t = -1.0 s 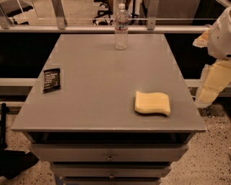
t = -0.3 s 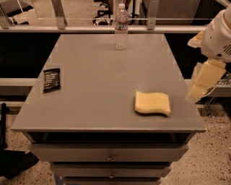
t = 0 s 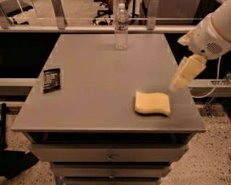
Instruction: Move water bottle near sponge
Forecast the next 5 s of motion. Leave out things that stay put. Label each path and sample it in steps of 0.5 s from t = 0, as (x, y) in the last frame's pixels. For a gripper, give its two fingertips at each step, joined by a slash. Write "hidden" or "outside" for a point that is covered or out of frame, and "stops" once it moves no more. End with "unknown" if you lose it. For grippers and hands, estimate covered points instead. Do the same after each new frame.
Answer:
robot gripper with yellow fingers: (173, 89)/(179, 41) (157, 72)/(170, 33) (149, 57)/(165, 24) (143, 51)/(162, 22) (140, 48)/(160, 21) (135, 48)/(155, 21) (126, 43)/(148, 19) (118, 38)/(141, 17) (110, 34)/(133, 17) (108, 32)/(126, 20) (113, 30)/(117, 25)

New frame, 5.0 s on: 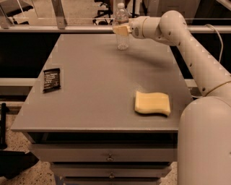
clear plastic water bottle: (122, 27) (131, 30) (140, 32) (152, 37) (167, 47) (183, 58) (193, 66) (187, 67) (179, 68) (171, 69) (171, 70)
robot gripper with yellow fingers: (113, 30)/(117, 25) (122, 32)/(126, 26) (131, 34)/(136, 28) (142, 38)/(147, 32) (158, 49)/(163, 41) (174, 59)/(178, 51) (184, 66)/(189, 57) (179, 69)/(183, 59) (171, 72)/(175, 60) (169, 79)/(169, 56) (177, 90)/(169, 52)

